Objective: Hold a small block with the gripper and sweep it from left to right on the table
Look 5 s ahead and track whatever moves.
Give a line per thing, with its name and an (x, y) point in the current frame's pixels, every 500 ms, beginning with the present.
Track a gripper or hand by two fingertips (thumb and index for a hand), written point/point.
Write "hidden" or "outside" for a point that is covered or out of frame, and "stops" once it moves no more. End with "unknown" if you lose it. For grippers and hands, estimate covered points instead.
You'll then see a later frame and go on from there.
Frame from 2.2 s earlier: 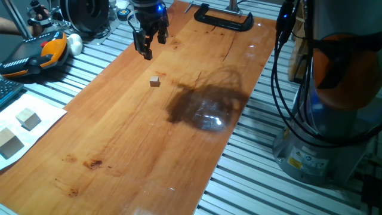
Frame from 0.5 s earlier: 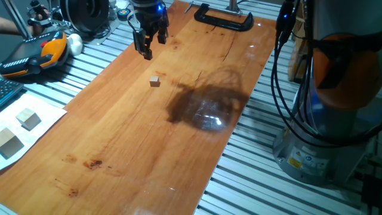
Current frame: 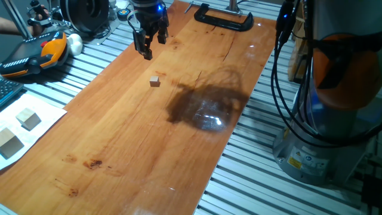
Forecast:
black two-finger gripper: (149, 58)/(162, 42) (149, 58)/(162, 42) (152, 58)/(160, 46) (155, 57)/(159, 48) (156, 56)/(159, 49) (156, 56)/(159, 49) (155, 56)/(159, 49) (153, 56)/(157, 49) (147, 57)/(153, 48) (144, 62)/(151, 51) (144, 69)/(150, 58)
human hand: (39, 17)/(46, 12) (39, 17)/(46, 12) (39, 17)/(46, 12) (39, 16)/(46, 12) (38, 15)/(45, 10) (35, 11)/(42, 6) (25, 7)/(32, 3) (20, 4)/(26, 1) outside (12, 7)/(18, 3) (19, 8)/(26, 3)

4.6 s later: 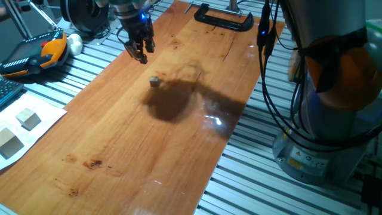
black two-finger gripper: (144, 63)/(151, 51) (144, 70)/(150, 59) (146, 75)/(150, 63) (147, 77)/(151, 65) (147, 78)/(152, 66) (147, 78)/(152, 66) (148, 82)/(153, 71) (150, 84)/(154, 73) (152, 85)/(155, 74) stops
human hand: (12, 7)/(18, 3) (20, 8)/(27, 3) (24, 10)/(31, 4) (23, 10)/(31, 4) (20, 8)/(27, 3) (14, 5)/(21, 2) (13, 5)/(20, 2) (13, 5)/(19, 2) (14, 5)/(21, 2) stops

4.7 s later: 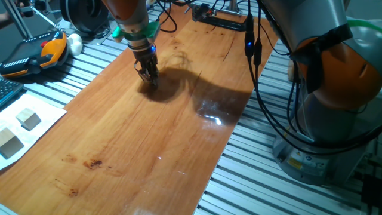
small wooden block: (155, 81) (155, 82) (155, 82) (155, 82) (155, 82) (154, 83) (152, 83) (148, 85) (143, 87) (141, 89) (139, 92)
black two-finger gripper: (154, 85)/(156, 75) (154, 85)/(156, 76) (153, 85)/(156, 76) (153, 86)/(157, 77) (153, 86)/(157, 77) (152, 86)/(156, 77) (150, 86)/(154, 78) (145, 88)/(150, 79) (140, 89)/(146, 81) (138, 92)/(143, 83) (135, 95)/(141, 86)

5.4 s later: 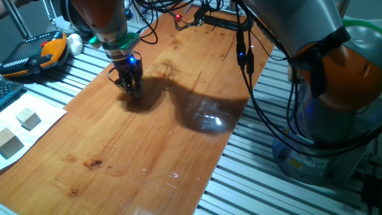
small wooden block: (137, 94) (135, 97) (133, 102) (131, 104) (129, 107) (126, 112) (124, 116) (122, 121) (121, 124) stops
black two-finger gripper: (134, 97)/(140, 88) (131, 100)/(137, 91) (129, 105)/(135, 96) (127, 107)/(134, 99) (125, 110)/(132, 102) (122, 115)/(129, 106) (120, 121)/(127, 112) (118, 125)/(126, 116) (114, 127)/(126, 117) (112, 118)/(125, 110) (123, 96)/(128, 90)
human hand: outside (13, 2)/(20, 1) (14, 3)/(21, 1) (15, 3)/(21, 1) (16, 4)/(22, 1) (17, 5)/(23, 1) (17, 5)/(24, 2) (18, 7)/(25, 2) (19, 8)/(27, 3) (17, 5)/(24, 1) outside

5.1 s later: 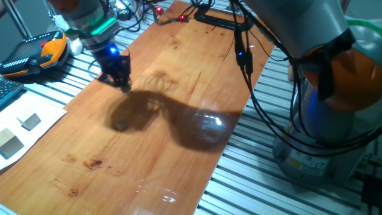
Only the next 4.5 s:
black two-finger gripper: (125, 92)/(128, 86) (134, 86)/(137, 80) (139, 82)/(141, 76) stops

